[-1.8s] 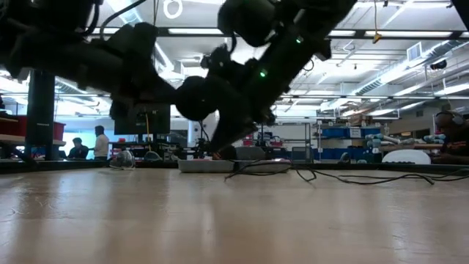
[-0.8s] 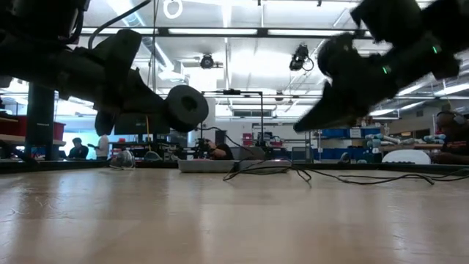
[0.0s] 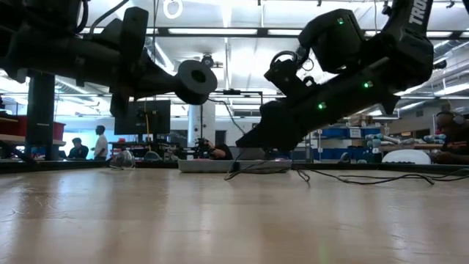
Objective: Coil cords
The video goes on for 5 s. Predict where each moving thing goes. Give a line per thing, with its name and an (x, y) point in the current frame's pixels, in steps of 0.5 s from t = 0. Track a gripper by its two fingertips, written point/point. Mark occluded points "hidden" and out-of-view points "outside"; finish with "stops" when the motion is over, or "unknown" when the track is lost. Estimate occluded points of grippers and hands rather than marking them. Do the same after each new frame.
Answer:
black spool: (196, 82) (196, 80) (198, 73) (199, 81) (199, 101) (207, 114) (215, 111) (220, 92) (210, 91) (206, 88) (208, 84)
robot's left gripper: (182, 85)/(182, 85) (183, 82)/(183, 82) (184, 79)/(184, 79) (185, 75)/(185, 75) (185, 103)/(185, 103) (194, 119)/(194, 119) (205, 106)/(205, 106) (211, 94)/(211, 94) (195, 91)/(195, 91) (194, 89)/(194, 89) (195, 86)/(195, 86)
robot's right gripper: (238, 143)/(241, 141) (241, 128)/(244, 126) (247, 131)/(251, 127) (248, 131)/(249, 131) (250, 117)/(250, 117) (227, 79)/(227, 79) (201, 86)/(201, 86) (231, 143)/(233, 144) (253, 146)/(255, 148) (220, 157)/(227, 159) (221, 159)/(224, 160)

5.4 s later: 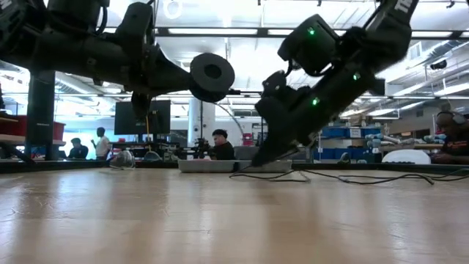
black spool: (211, 78) (208, 93) (214, 107) (218, 97) (204, 100) (198, 103) (197, 99) (198, 94) (199, 93) (200, 91) (202, 88)
black cord: (303, 171) (315, 169) (312, 164) (300, 168) (296, 169) stops
robot's left gripper: (198, 82)/(198, 82) (194, 96)/(194, 96) (202, 108)/(202, 108) (206, 96)/(206, 96) (193, 101)/(193, 101) (184, 106)/(184, 106) (185, 102)/(185, 102) (186, 95)/(186, 95) stops
robot's right gripper: (254, 164)/(254, 164) (268, 116)/(268, 116) (232, 82)/(232, 82) (213, 120)/(213, 120) (226, 147)/(228, 147) (248, 134)/(250, 135) (229, 120)/(234, 125) (224, 119)/(230, 125) (256, 145)/(262, 147) (250, 95)/(254, 106) (232, 120)/(235, 129)

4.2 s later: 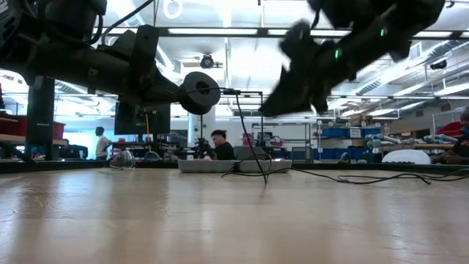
black spool: (199, 93) (201, 90) (203, 87) (205, 84) (202, 104) (213, 115) (219, 102) (221, 90) (221, 85) (199, 85) (199, 81)
black cord: (295, 169) (296, 169) (297, 170) (298, 171) (306, 167) (312, 160) (308, 171) (308, 177) (308, 177) (307, 175) (308, 172)
robot's left gripper: (187, 96)/(187, 96) (187, 94)/(187, 94) (187, 94)/(187, 94) (192, 88)/(192, 88) (188, 106)/(188, 106) (200, 113)/(200, 113) (208, 100)/(208, 100) (209, 90)/(209, 90) (207, 85)/(207, 85) (184, 87)/(184, 87) (184, 85)/(184, 85)
robot's right gripper: (260, 111)/(265, 116) (235, 112)/(238, 124) (234, 126)/(234, 127) (254, 160)/(254, 160) (274, 122)/(274, 122) (232, 83)/(232, 83) (200, 88)/(200, 88) (221, 133)/(222, 134) (242, 158)/(243, 159) (242, 156)/(243, 156) (251, 123)/(251, 124)

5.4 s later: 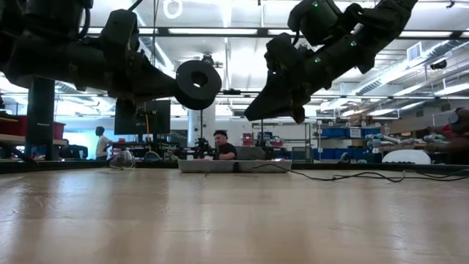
black spool: (198, 85) (199, 79) (199, 73) (199, 69) (199, 69) (200, 68) (200, 65) (200, 58) (200, 46) (199, 39) (200, 42)
robot's left gripper: (184, 88)/(184, 88) (185, 83)/(185, 83) (186, 77)/(186, 77) (187, 73)/(187, 73) (187, 74)/(187, 74) (186, 75)/(186, 75) (187, 72)/(187, 72) (187, 68)/(187, 68) (188, 52)/(188, 52) (188, 46)/(188, 46) (188, 47)/(188, 47)
robot's right gripper: (246, 114)/(248, 117) (258, 126)/(258, 128) (232, 161)/(233, 161) (226, 177)/(226, 176) (218, 168)/(220, 168) (217, 160)/(219, 160) (229, 178)/(229, 178) (226, 156)/(226, 156) (223, 152)/(224, 152) (204, 146)/(206, 146) (211, 173)/(213, 172)

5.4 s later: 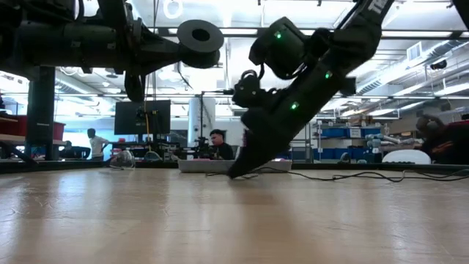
black spool: (200, 44) (199, 77) (211, 109) (217, 96) (213, 82) (201, 77) (201, 73) (202, 69) (202, 64) (203, 61) (203, 60)
black cord: (302, 175) (311, 161) (309, 157) (308, 172) (305, 175) stops
robot's left gripper: (188, 52)/(188, 52) (186, 82)/(186, 82) (198, 108)/(198, 108) (207, 95)/(207, 95) (199, 85)/(199, 85) (187, 82)/(187, 82) (188, 77)/(188, 77) (189, 75)/(189, 75) (190, 69)/(190, 69) stops
robot's right gripper: (230, 175)/(230, 175) (262, 115)/(262, 115) (228, 70)/(228, 70) (199, 101)/(199, 101) (217, 131)/(217, 131) (223, 150)/(224, 150) (242, 144)/(243, 144) (252, 135)/(254, 136) (262, 132)/(265, 134) (257, 152)/(260, 152) (254, 152)/(254, 152)

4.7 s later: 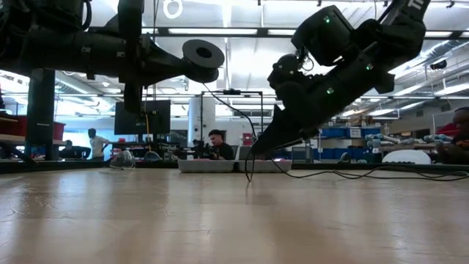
black spool: (203, 61) (203, 60) (205, 70) (211, 72) (217, 72) (223, 72) (214, 93) (207, 101) (212, 92) (208, 93) (204, 93)
robot's left gripper: (190, 67)/(190, 67) (190, 67)/(190, 67) (191, 71)/(191, 71) (207, 99)/(207, 99) (212, 102)/(212, 102) (219, 76)/(219, 76) (201, 93)/(201, 93) (195, 99)/(195, 99) (203, 87)/(203, 87) (205, 77)/(205, 77) (190, 92)/(190, 92)
robot's right gripper: (252, 151)/(256, 152) (259, 157)/(259, 157) (281, 121)/(281, 121) (257, 58)/(257, 58) (262, 64)/(262, 64) (289, 95)/(289, 95) (277, 96)/(277, 96) (232, 60)/(232, 60) (207, 97)/(207, 97) (233, 126)/(233, 126) (235, 123)/(236, 124)

